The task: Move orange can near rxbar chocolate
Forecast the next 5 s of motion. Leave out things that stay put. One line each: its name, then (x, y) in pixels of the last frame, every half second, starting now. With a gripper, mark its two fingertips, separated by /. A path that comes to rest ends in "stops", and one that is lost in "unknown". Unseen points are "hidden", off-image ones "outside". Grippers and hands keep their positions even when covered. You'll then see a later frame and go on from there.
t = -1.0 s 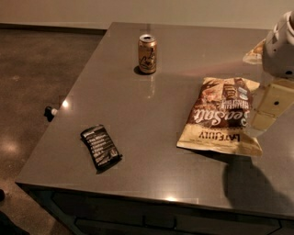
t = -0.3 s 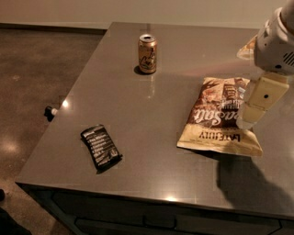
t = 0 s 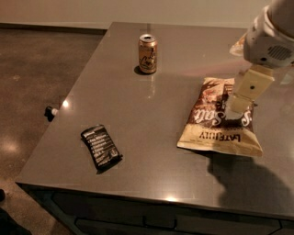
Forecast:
robot gripper with yellow fingers: (229, 116)/(230, 51) (205, 96)/(215, 44) (179, 78)/(198, 35) (167, 68)/(192, 30) (190, 66)/(218, 31) (211, 68)/(238, 32) (212, 64)/(239, 29) (217, 56)/(249, 16) (221, 52)/(258, 6) (215, 59)/(251, 7) (212, 65)/(242, 3)

